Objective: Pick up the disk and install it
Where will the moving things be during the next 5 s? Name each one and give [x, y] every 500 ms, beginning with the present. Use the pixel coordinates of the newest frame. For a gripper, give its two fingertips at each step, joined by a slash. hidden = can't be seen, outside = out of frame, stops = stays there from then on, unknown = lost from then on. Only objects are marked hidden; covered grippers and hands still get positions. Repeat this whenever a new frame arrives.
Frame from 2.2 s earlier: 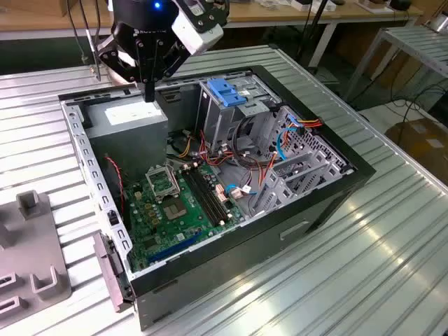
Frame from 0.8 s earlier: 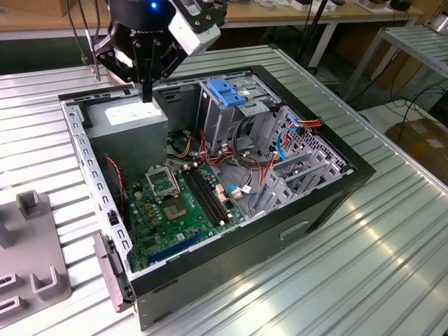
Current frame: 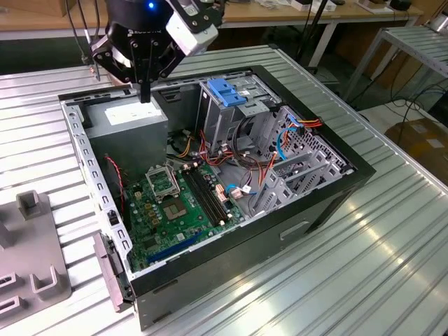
gripper: [149, 102]/[149, 102] [147, 102]/[147, 102] [146, 102]/[146, 102] [144, 103]/[144, 103] [143, 103]/[143, 103] [142, 103]/[142, 103] [140, 104]/[140, 104] [139, 104]/[139, 104] [136, 104]/[136, 104] [134, 105]/[134, 105] [131, 106]/[131, 106]

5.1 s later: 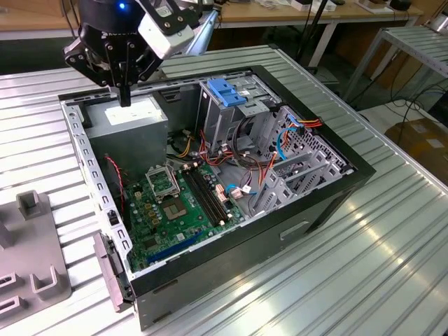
gripper: [130, 106]/[130, 106] [126, 107]/[126, 107] [119, 108]/[119, 108] [103, 111]/[103, 111] [93, 113]/[93, 113] [83, 115]/[83, 115] [75, 116]/[75, 116] [67, 118]/[67, 118] [56, 120]/[56, 120] [45, 122]/[45, 122] [34, 125]/[34, 125]

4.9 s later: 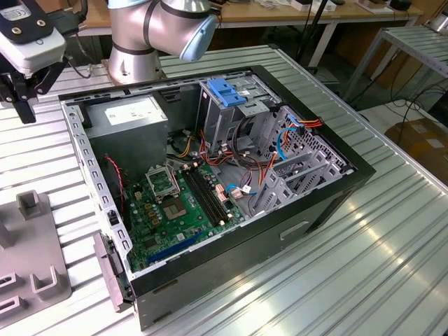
gripper: [36, 124]/[36, 124] [27, 126]/[27, 126] [17, 128]/[17, 128] [8, 130]/[8, 130] outside outside outside outside outside outside outside

